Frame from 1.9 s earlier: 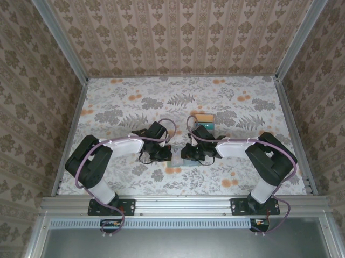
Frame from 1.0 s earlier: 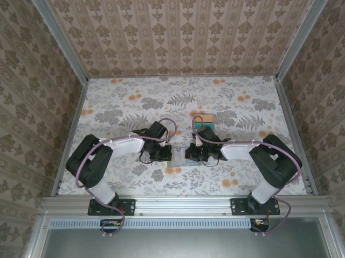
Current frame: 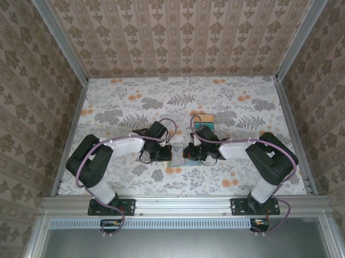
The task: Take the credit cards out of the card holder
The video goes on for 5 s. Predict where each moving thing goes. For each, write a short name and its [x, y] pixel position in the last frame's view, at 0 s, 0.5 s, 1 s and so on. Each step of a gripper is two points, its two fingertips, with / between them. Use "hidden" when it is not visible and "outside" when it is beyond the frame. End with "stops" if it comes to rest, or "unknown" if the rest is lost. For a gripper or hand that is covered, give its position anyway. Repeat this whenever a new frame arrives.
pale pink credit card: [178, 156] [186, 147] [195, 139] [202, 132] hidden hidden hidden hidden [203, 137] stops
robot's left gripper: [170, 160]/[170, 160] [170, 160]/[170, 160] [170, 157]/[170, 157] [164, 140]/[174, 139] [151, 132]/[165, 128] [147, 132]/[162, 128] [147, 134]/[161, 130] [146, 135]/[160, 130] [146, 135]/[160, 130] [147, 137]/[160, 132] [162, 146]/[172, 144]
robot's right gripper: [183, 156]/[183, 156] [192, 152]/[192, 152] [201, 142]/[201, 142] [206, 131]/[206, 131] [204, 131]/[204, 130] [204, 133]/[204, 132] [205, 134]/[205, 133] [204, 135]/[204, 135] [204, 132]/[205, 129] [203, 128]/[205, 124] [199, 140]/[201, 140]

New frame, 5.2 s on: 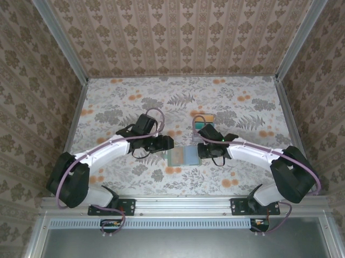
robot's left gripper: [164, 149]/[173, 146] [167, 154]/[174, 153] [166, 157]/[172, 156] [165, 158]/[172, 157] [167, 158]/[173, 157] [169, 154]/[175, 154] [165, 155]/[172, 154] [167, 155]/[174, 155] [166, 157]/[173, 156] [166, 157]/[173, 156] [171, 156]/[177, 156]
robot's right gripper: [201, 152]/[204, 152] [197, 157]/[201, 158] [195, 157]/[199, 158] stops

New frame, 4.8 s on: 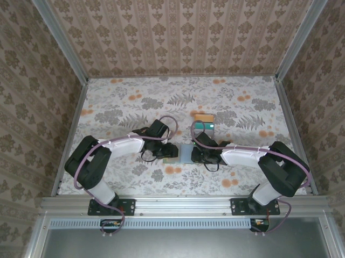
robot's left gripper: [170, 157]/[176, 156] [173, 155]/[179, 155] [185, 151]/[190, 151] [173, 151]/[173, 151] [166, 154]/[166, 154] stops
robot's right gripper: [194, 157]/[197, 158] [194, 157]/[197, 158] [198, 150]/[202, 151] [192, 146]/[196, 147] [179, 151]/[181, 151] [176, 153]/[179, 154] [177, 154]/[179, 155] [177, 154]/[179, 155] [177, 155]/[177, 155] [182, 154]/[182, 154] [178, 152]/[181, 154]

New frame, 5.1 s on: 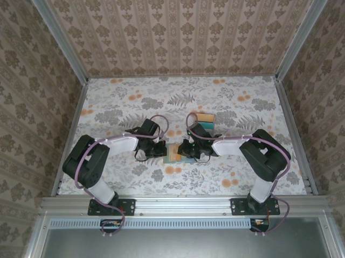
orange credit card: [175, 152] [181, 152] [192, 145] [198, 129] [199, 122] [201, 117] [203, 118] stops
robot's left gripper: [165, 155]/[166, 155] [166, 155]/[166, 155] [166, 155]/[166, 155] [161, 150]/[166, 149] [152, 137]/[167, 134] [147, 138]/[163, 134] [144, 138]/[160, 134] [144, 139]/[159, 135] [147, 140]/[161, 136] [161, 145]/[168, 143] [165, 152]/[171, 150]
robot's right gripper: [179, 153]/[180, 153] [186, 152]/[186, 152] [196, 149]/[197, 150] [200, 130]/[201, 130] [203, 117]/[203, 117] [205, 117]/[205, 116] [204, 118]/[205, 118] [206, 116]/[208, 111] [206, 107]/[210, 103] [198, 136]/[202, 135] [192, 155]/[196, 155]

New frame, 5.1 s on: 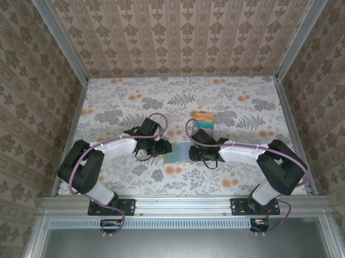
robot's left gripper: [165, 153]/[170, 151] [165, 154]/[171, 153] [170, 151]/[176, 150] [165, 154]/[171, 153] [163, 156]/[169, 155] [167, 155]/[172, 154] [169, 152]/[176, 151] [166, 152]/[181, 150] [163, 150]/[179, 148] [169, 148]/[183, 146] [164, 152]/[179, 150]

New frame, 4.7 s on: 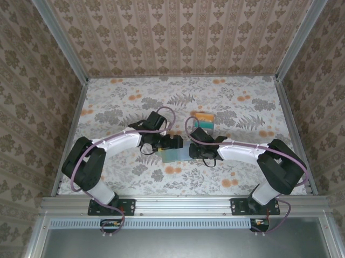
robot's left gripper: [166, 149]/[181, 147] [164, 153]/[179, 151] [166, 153]/[180, 151] [166, 153]/[180, 151] [166, 153]/[180, 151] [166, 154]/[180, 152] [169, 154]/[183, 153] [167, 154]/[181, 152] [165, 154]/[180, 153] [166, 155]/[180, 153] [170, 154]/[184, 153]

